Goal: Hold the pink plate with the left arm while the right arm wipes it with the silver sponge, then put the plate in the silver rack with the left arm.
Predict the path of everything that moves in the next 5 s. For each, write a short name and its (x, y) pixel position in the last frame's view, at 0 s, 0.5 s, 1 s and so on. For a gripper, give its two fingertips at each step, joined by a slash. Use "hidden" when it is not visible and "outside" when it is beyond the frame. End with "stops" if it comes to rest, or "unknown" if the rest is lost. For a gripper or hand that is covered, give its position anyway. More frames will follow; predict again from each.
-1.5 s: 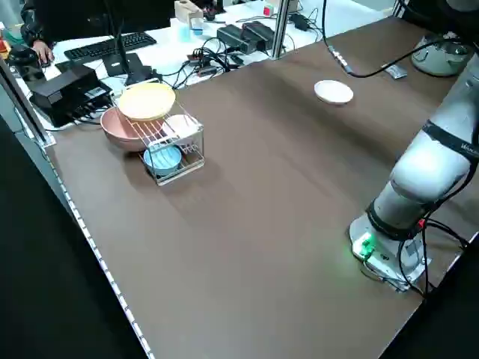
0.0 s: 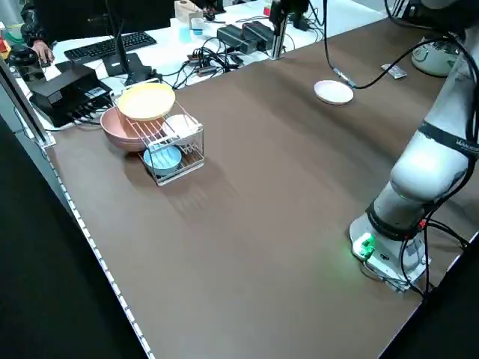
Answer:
silver sponge: (394, 70) (394, 70) (394, 70) (394, 70) (394, 70) (394, 70) hidden hidden hidden hidden (344, 82)
left gripper: (277, 35)/(297, 25) (288, 54)/(305, 44) (298, 73)/(313, 63) (308, 91)/(321, 81) (310, 93)/(322, 84) (312, 96)/(323, 87) (316, 96)/(323, 90) (319, 97)/(323, 93) stops
right gripper: outside outside outside outside outside (390, 64)/(406, 72) (392, 66)/(404, 72) (394, 69)/(401, 73) (387, 62)/(392, 66) (378, 55)/(383, 58) (354, 69)/(359, 71)

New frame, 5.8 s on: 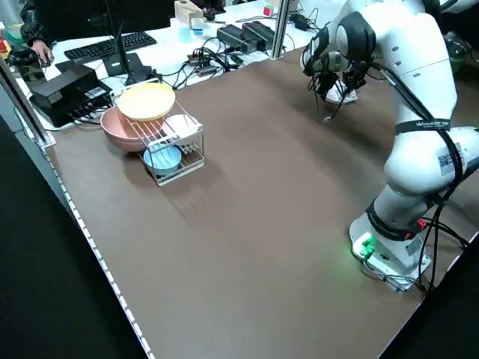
pale pink plate: (337, 92) (337, 92) (337, 92) (337, 92) (337, 92) (337, 92) (337, 92) (336, 91) (334, 90) (330, 71) (315, 52)
silver sponge: (346, 94) (341, 91) (336, 88) (336, 87) (336, 87) (337, 87) (348, 80) hidden hidden hidden hidden
left gripper: (323, 99)/(325, 96) (323, 99)/(325, 96) (323, 99)/(325, 96) (323, 99)/(325, 96) (323, 99)/(325, 96) (323, 99)/(325, 96) (323, 99)/(325, 96) (322, 98)/(324, 95) (321, 96)/(323, 93) (315, 78)/(318, 75) (297, 59)/(299, 55)
right gripper: (344, 91)/(350, 93) (339, 87)/(344, 90) (333, 84)/(338, 86) (333, 84)/(338, 86) (333, 84)/(338, 86) (334, 83)/(339, 85) (346, 75)/(351, 77) (367, 72)/(372, 75) (389, 69)/(395, 73) (393, 62)/(406, 68) outside

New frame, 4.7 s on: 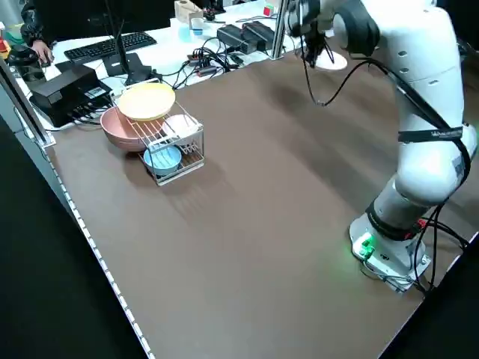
pale pink plate: (328, 60) (303, 44) (265, 55) (227, 67) (190, 77) (169, 76) hidden hidden hidden (147, 99) (147, 99)
left gripper: (312, 67)/(314, 64) (284, 52)/(286, 48) (245, 64)/(247, 60) (205, 77)/(207, 73) (167, 89)/(170, 86) (150, 92)/(152, 88) (140, 99)/(143, 95) (131, 106)/(133, 103) (128, 110)/(133, 104) (125, 114)/(134, 105) (129, 102)/(140, 92)

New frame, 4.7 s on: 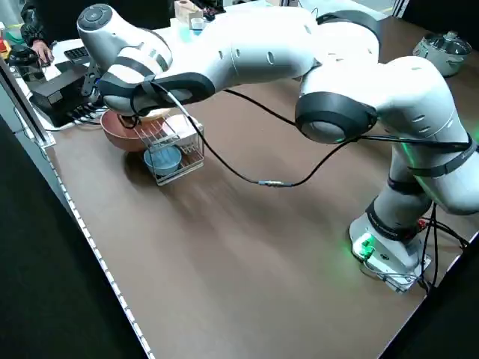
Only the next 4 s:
left gripper: (123, 115)/(134, 105) (134, 90)/(146, 80) (140, 75)/(153, 65) outside outside outside outside outside outside

